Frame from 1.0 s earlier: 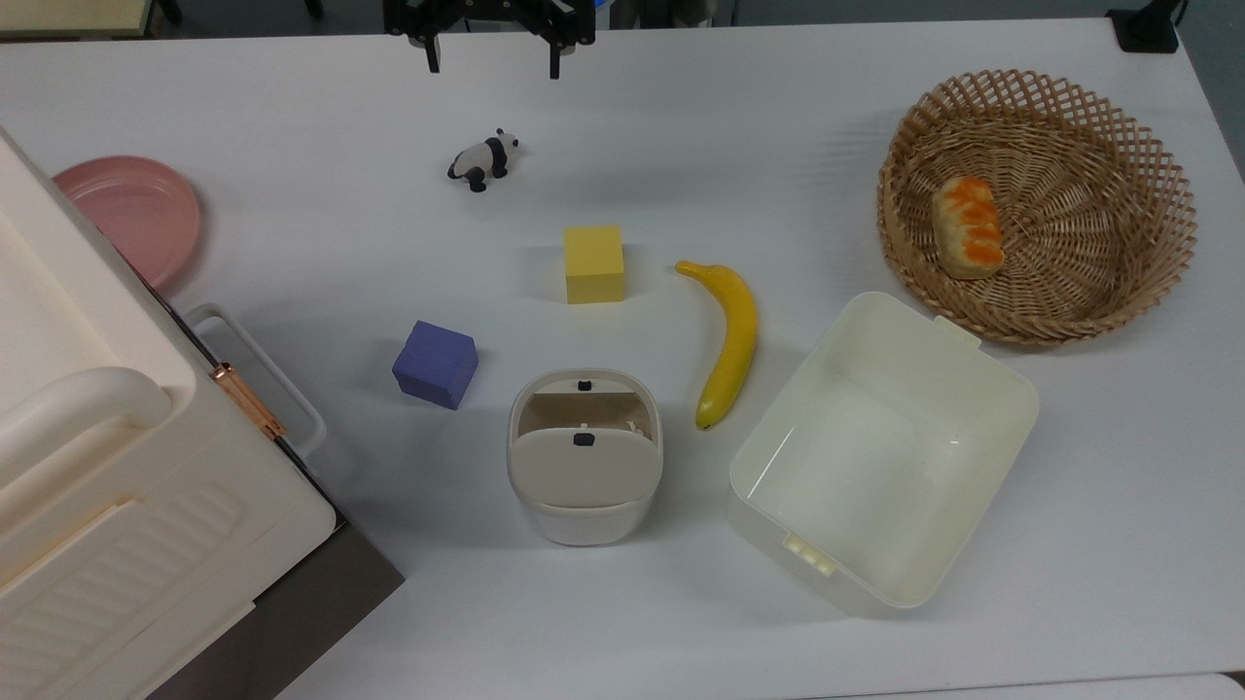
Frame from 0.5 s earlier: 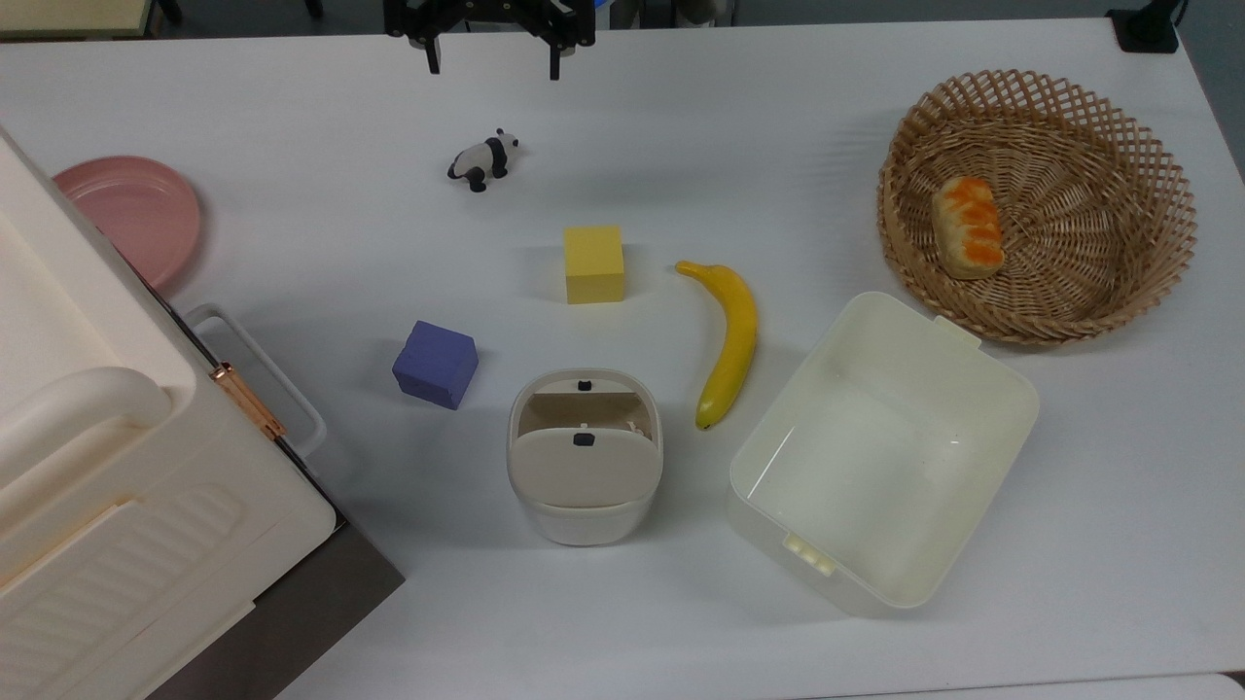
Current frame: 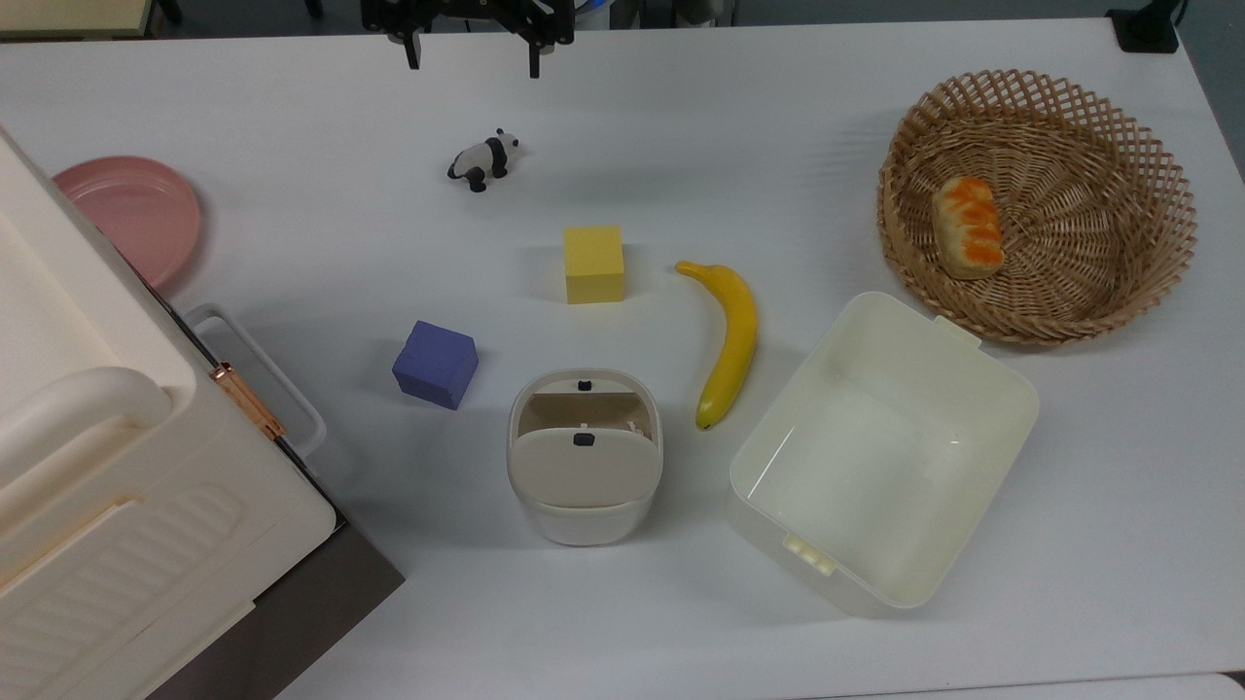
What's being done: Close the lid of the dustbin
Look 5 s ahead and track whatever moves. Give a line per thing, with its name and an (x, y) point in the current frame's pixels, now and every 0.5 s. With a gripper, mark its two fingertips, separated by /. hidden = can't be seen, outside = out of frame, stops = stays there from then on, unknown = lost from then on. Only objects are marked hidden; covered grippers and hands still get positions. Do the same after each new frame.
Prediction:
white dustbin lid: (584, 467) (584, 467) (584, 467) (584, 467) (584, 467) (584, 461) (584, 443) stops
gripper: (423, 67)/(531, 74) (441, 96)/(546, 100) (454, 135)/(534, 138) (487, 217)/(505, 217) (518, 424)/(538, 425) (554, 478)/(573, 478) (551, 398)/(565, 398) (559, 405)/(571, 405) (560, 405)/(572, 405) (563, 404)/(576, 405) (533, 237)/(557, 238)

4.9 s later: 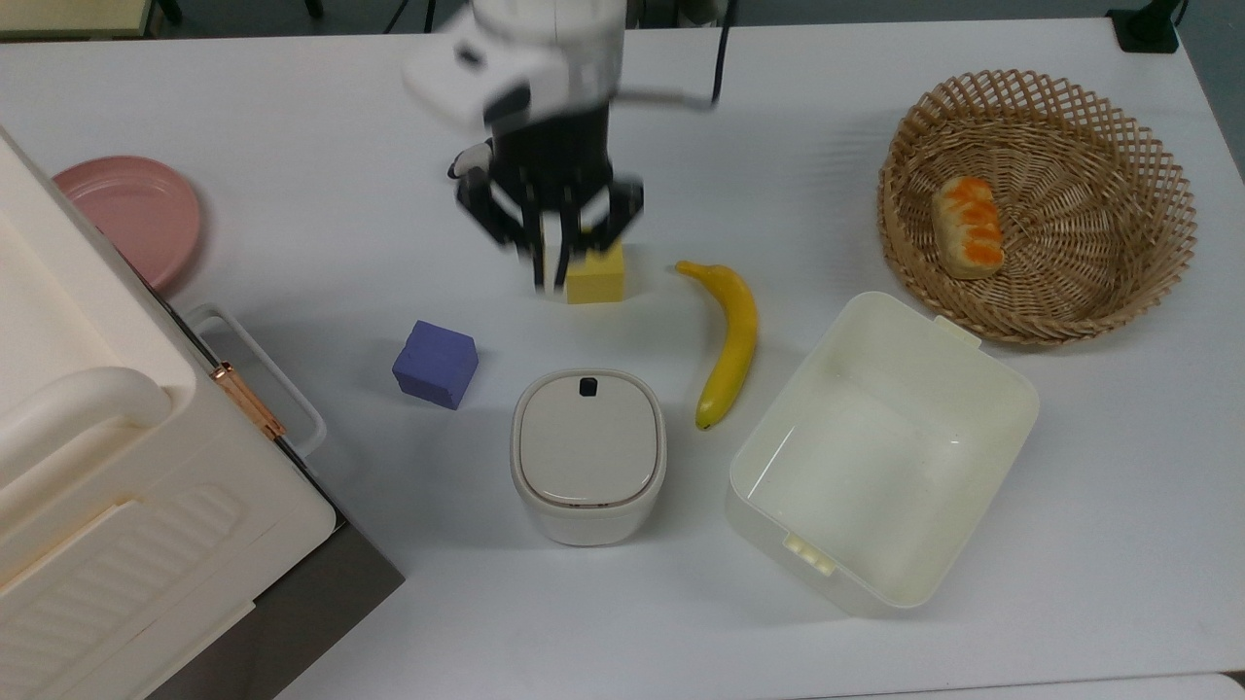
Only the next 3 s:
gripper: (544, 285)/(560, 286) (472, 160)/(555, 163) (456, 126)/(565, 130) (454, 126)/(563, 130) (454, 125)/(563, 130) (438, 124)/(547, 131) (434, 124)/(543, 130)

